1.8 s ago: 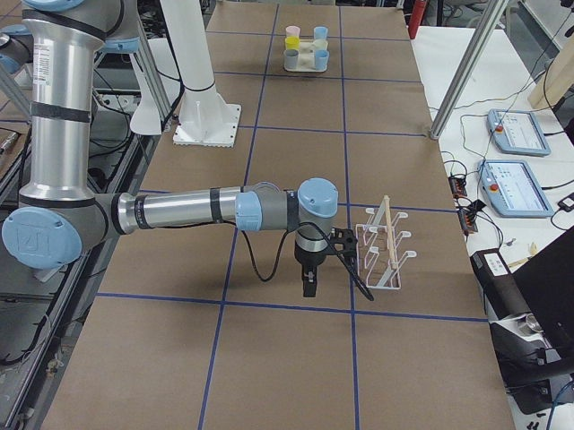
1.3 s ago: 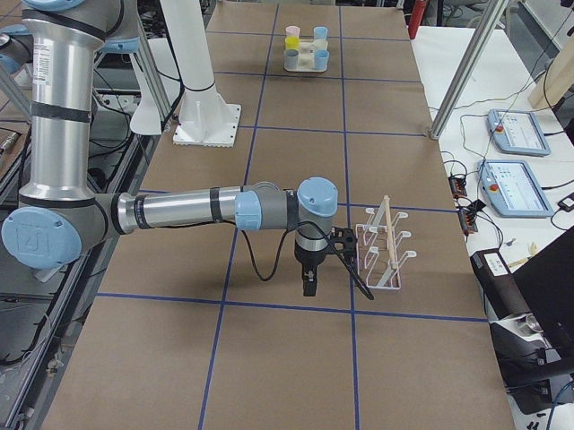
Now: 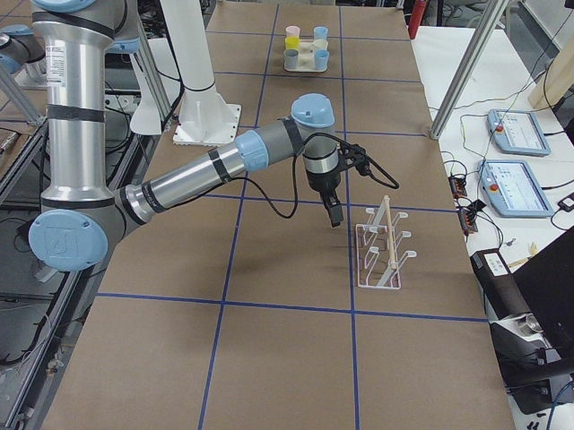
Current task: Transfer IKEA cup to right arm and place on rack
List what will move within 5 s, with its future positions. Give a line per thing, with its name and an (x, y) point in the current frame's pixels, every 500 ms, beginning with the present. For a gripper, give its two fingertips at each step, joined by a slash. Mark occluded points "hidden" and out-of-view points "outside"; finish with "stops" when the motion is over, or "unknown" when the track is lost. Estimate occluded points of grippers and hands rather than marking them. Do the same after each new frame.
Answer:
light blue cup: (320, 34) (320, 34) (320, 34) (320, 34) (319, 34) (318, 34) (318, 33) (328, 21) (337, 9) (332, 14) (322, 22)
robot's left gripper: outside outside/(337, 7) (337, 18)/(328, 26) (324, 24)/(316, 31) (322, 29)/(318, 33) (323, 32)/(322, 33) (322, 33)/(322, 33) (331, 21)/(331, 21) outside outside (324, 11)/(324, 10)
robot's right gripper: (326, 201)/(336, 224) (317, 165)/(323, 187) (312, 152)/(318, 174) (312, 151)/(317, 173) (311, 151)/(317, 173) (311, 152)/(317, 174) (312, 151)/(318, 173) (321, 140)/(329, 161) (331, 130)/(344, 150) (324, 119)/(340, 135) (318, 102)/(336, 116)

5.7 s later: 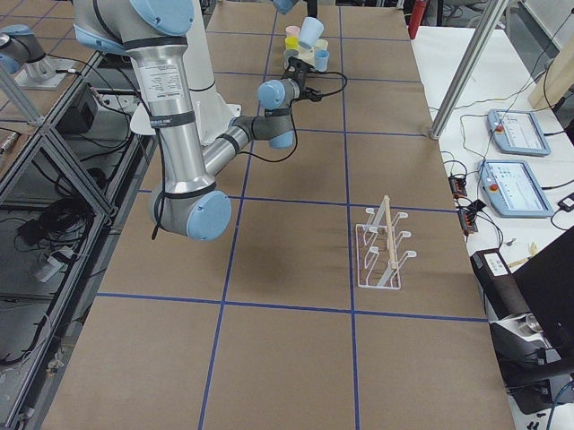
light blue cup: (310, 32) (309, 41) (308, 50) (306, 54) (304, 58) (303, 60) (303, 61) (303, 63) (303, 63) (303, 63) (311, 75)
robot's left gripper: (315, 33)/(315, 32) (313, 44)/(313, 44) (311, 55)/(311, 54) (311, 59)/(311, 59) (305, 63)/(305, 63) (305, 65)/(305, 65) (305, 66)/(305, 66) (305, 67)/(305, 67) (305, 67)/(305, 67) (305, 66)/(305, 65) (306, 60)/(306, 50)
robot's right gripper: (300, 84)/(320, 94) (289, 77)/(309, 86) (287, 74)/(308, 82) (287, 73)/(308, 81) (288, 73)/(308, 81) (288, 71)/(308, 80) (289, 71)/(308, 79) stops

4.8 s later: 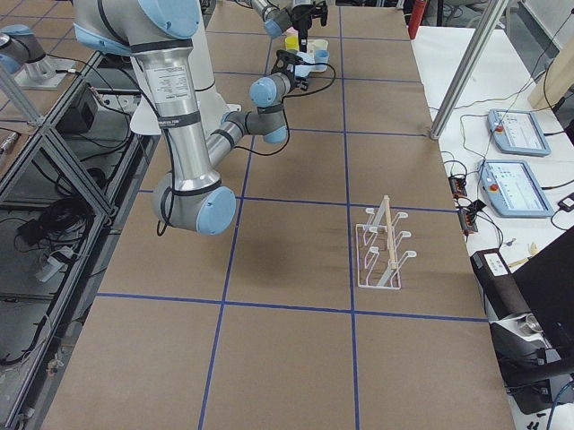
light blue cup: (303, 64) (324, 94) (345, 124) (365, 154) (393, 179) (422, 203) (418, 217) (414, 222) (409, 227) (405, 232) (403, 237)
robot's left gripper: (304, 64)/(304, 58) (316, 48)/(315, 37) (323, 41)/(321, 33) (326, 37)/(320, 34) stops
robot's right gripper: (292, 73)/(306, 79) (299, 80)/(314, 86) (328, 117)/(342, 124) (351, 159)/(369, 164) (382, 194)/(405, 189) (416, 213)/(439, 203) (408, 226)/(430, 217) (403, 232)/(423, 224) (401, 234)/(421, 225) stops

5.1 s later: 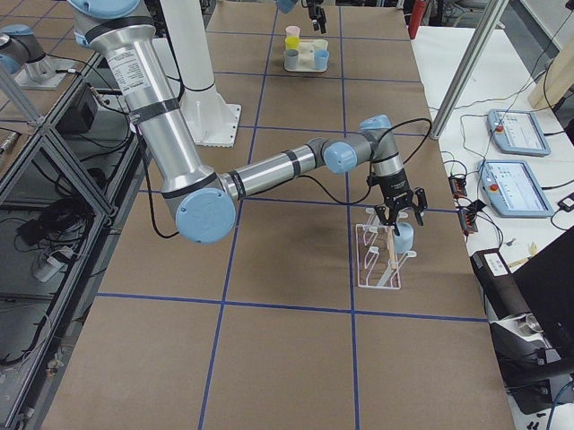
cream white cup: (320, 47) (320, 47) (320, 47) (320, 47) (320, 47) (320, 47) (320, 47) (323, 43) (327, 36) (326, 31) (319, 27)
robot's left gripper: (324, 36)/(317, 33) (324, 36)/(317, 33) (326, 31)/(319, 30) (330, 21)/(322, 26) (334, 22)/(327, 30) (331, 33)/(325, 41) (329, 39)/(323, 46) (327, 44)/(326, 45) (327, 40)/(327, 40) (335, 21)/(335, 21) (334, 10)/(334, 10)
robot's right gripper: (399, 235)/(418, 226) (398, 232)/(424, 220) (398, 208)/(427, 196) (378, 181)/(406, 175) (349, 151)/(372, 156) (338, 140)/(359, 147) (337, 140)/(358, 147) (337, 140)/(358, 147) (337, 139)/(358, 146) (338, 132)/(359, 138) (329, 112)/(348, 121)

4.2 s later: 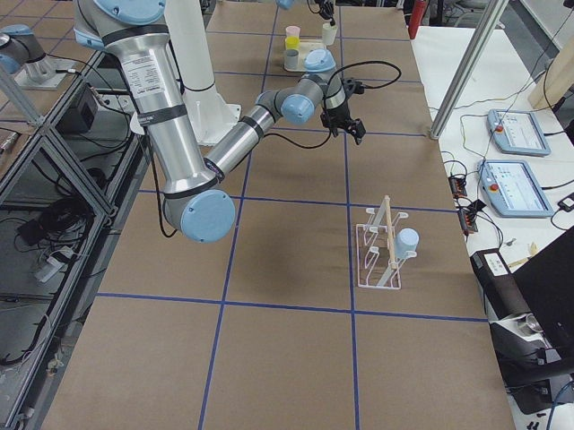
cream white cup: (329, 33) (323, 29) (316, 25) (311, 30) (306, 43) (303, 50) (301, 55) (300, 57) (301, 58) (306, 61) (311, 64)
robot's left gripper: (332, 30)/(332, 31) (336, 13)/(336, 14) (328, 13)/(328, 12) (313, 32)/(313, 32) (310, 45)/(310, 45) (305, 53)/(305, 52) (304, 59)/(304, 59) (304, 63)/(304, 62) (304, 63)/(304, 62) (303, 62)/(305, 59) (308, 55)/(309, 47)
robot's right gripper: (337, 137)/(358, 144) (335, 123)/(355, 131) (321, 102)/(340, 111) (303, 86)/(321, 95) (290, 75)/(309, 83) (287, 70)/(306, 78) (286, 69)/(306, 77) (286, 68)/(305, 76) (290, 68)/(304, 74) (292, 68)/(306, 73) (295, 69)/(308, 75)

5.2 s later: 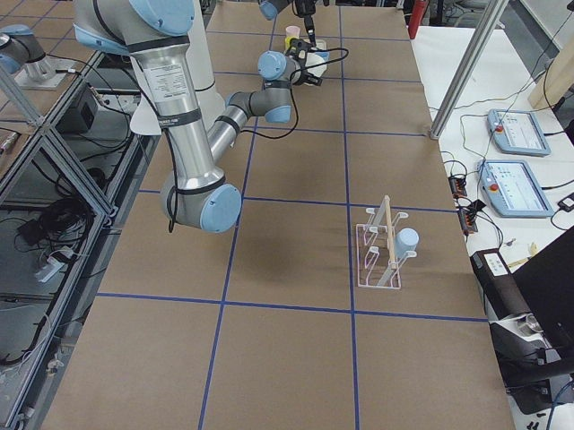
cream white cup: (313, 65) (342, 96) (366, 124) (388, 151) (409, 178) (418, 195) (413, 203) (408, 210) (403, 218) stops
robot's left gripper: (313, 51)/(312, 45) (321, 42)/(316, 41) stops
robot's right gripper: (301, 74)/(315, 79) (327, 97)/(342, 102) (353, 132)/(371, 133) (387, 169)/(407, 161) (417, 197)/(435, 185) (413, 209)/(430, 197) (409, 215)/(425, 203) (405, 218)/(422, 208) (402, 220)/(418, 209) (399, 218)/(422, 202) (398, 199)/(422, 183)

